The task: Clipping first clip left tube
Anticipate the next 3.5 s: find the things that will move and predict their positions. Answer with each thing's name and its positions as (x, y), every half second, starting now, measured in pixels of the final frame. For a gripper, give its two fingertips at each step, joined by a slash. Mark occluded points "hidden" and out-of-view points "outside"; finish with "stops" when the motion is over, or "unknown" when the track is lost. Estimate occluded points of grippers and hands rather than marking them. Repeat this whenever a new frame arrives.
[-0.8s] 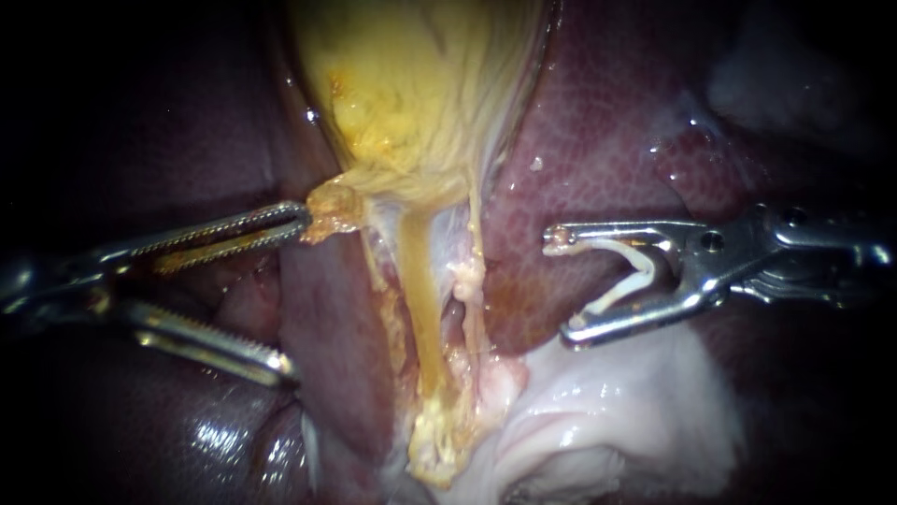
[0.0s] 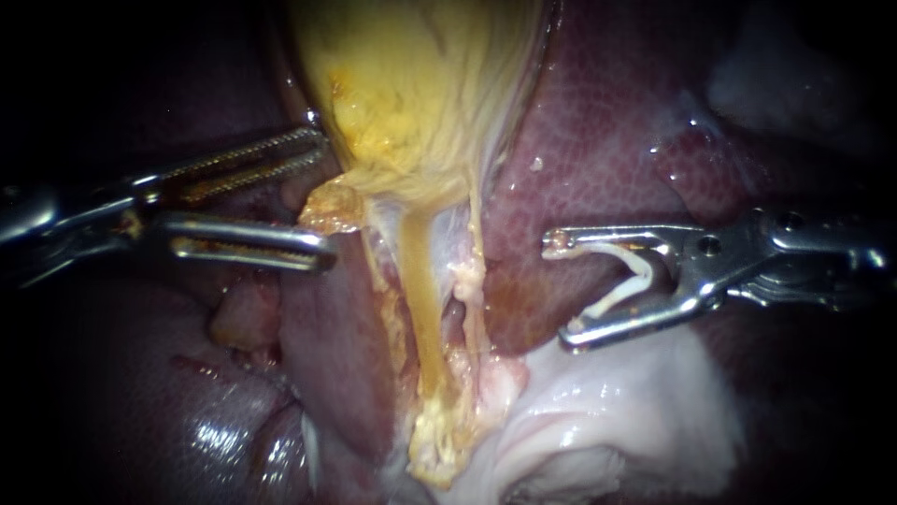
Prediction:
yellow gallbladder: (416, 95) (418, 95) (405, 90) (397, 88) (399, 90) (401, 89) (406, 91) (409, 93)
white surgical clip: (615, 274) (613, 275) (586, 291) (509, 334) (452, 358) (436, 392) (414, 409) (399, 417)
left gripper: (325, 140)/(331, 255) (353, 184)/(359, 228) (322, 182)/(327, 198) (299, 175)/(303, 192) (306, 187)/(310, 204) (314, 178)/(318, 194) (336, 182)/(341, 198) (352, 187)/(357, 203)
right gripper: (542, 243)/(561, 341) (540, 244)/(559, 342) (514, 257)/(530, 353) (449, 299)/(459, 385) (410, 326)/(405, 404) (389, 360)/(399, 441) (363, 387)/(379, 453) (348, 401)/(364, 454)

